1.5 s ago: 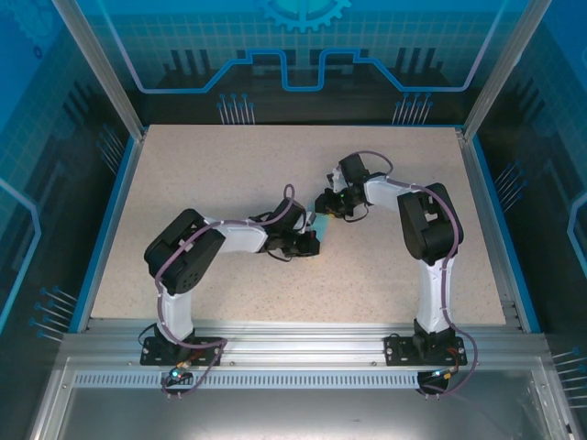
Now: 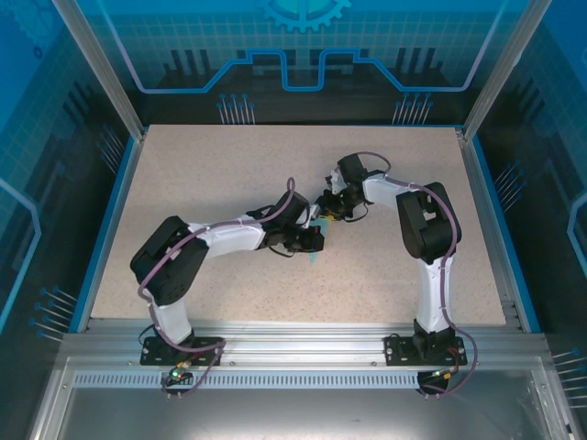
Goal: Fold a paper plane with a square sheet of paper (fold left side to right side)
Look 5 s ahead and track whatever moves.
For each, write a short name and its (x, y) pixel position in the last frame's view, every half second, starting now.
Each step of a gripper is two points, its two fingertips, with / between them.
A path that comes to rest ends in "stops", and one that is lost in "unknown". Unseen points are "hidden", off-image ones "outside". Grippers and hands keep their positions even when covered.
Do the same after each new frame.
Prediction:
blue paper plane: (320, 223) (320, 223) (320, 222) (321, 222) (321, 226) (320, 236) (320, 241) stops
robot's left gripper: (322, 247)/(322, 247) (318, 256)/(318, 256) (303, 270)/(306, 270) (267, 236)/(288, 235) (261, 232)/(283, 231) (251, 228)/(274, 225) (242, 229)/(274, 226) (237, 231)/(270, 228) stops
robot's right gripper: (315, 215)/(321, 217) (315, 215)/(321, 217) (316, 203)/(325, 205) (318, 212)/(336, 212) (325, 229)/(325, 229) (319, 234)/(319, 234) (341, 237)/(353, 238) (325, 257)/(339, 254) (319, 255)/(329, 252) stops

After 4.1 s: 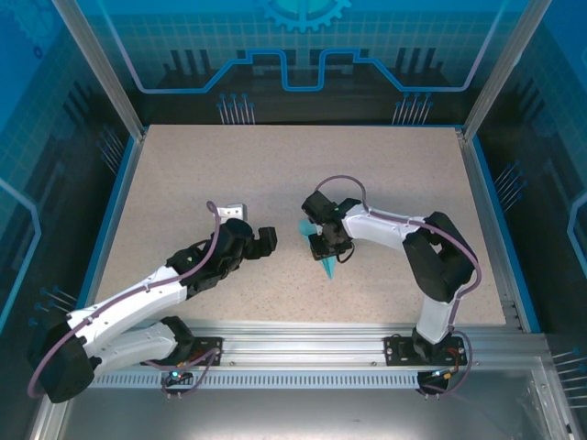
blue paper plane: (320, 242) (322, 242) (323, 238) (324, 218) (325, 203) stops
robot's left gripper: (237, 234)/(269, 231) (236, 234)/(269, 232) (236, 234)/(269, 232) (236, 234)/(269, 233) (235, 236)/(268, 234) (235, 237)/(267, 235) (227, 229)/(261, 226) (167, 228)/(201, 215) (167, 227)/(199, 217) (182, 215)/(212, 210) (190, 206)/(220, 204)
robot's right gripper: (319, 255)/(328, 252) (320, 253)/(331, 250) (321, 254)/(331, 251) (323, 236)/(324, 236) (326, 214)/(328, 214) (324, 219)/(330, 218) (329, 200)/(352, 197) (393, 220)/(426, 222) (388, 208)/(419, 208) (381, 206)/(411, 202) (379, 206)/(409, 201)

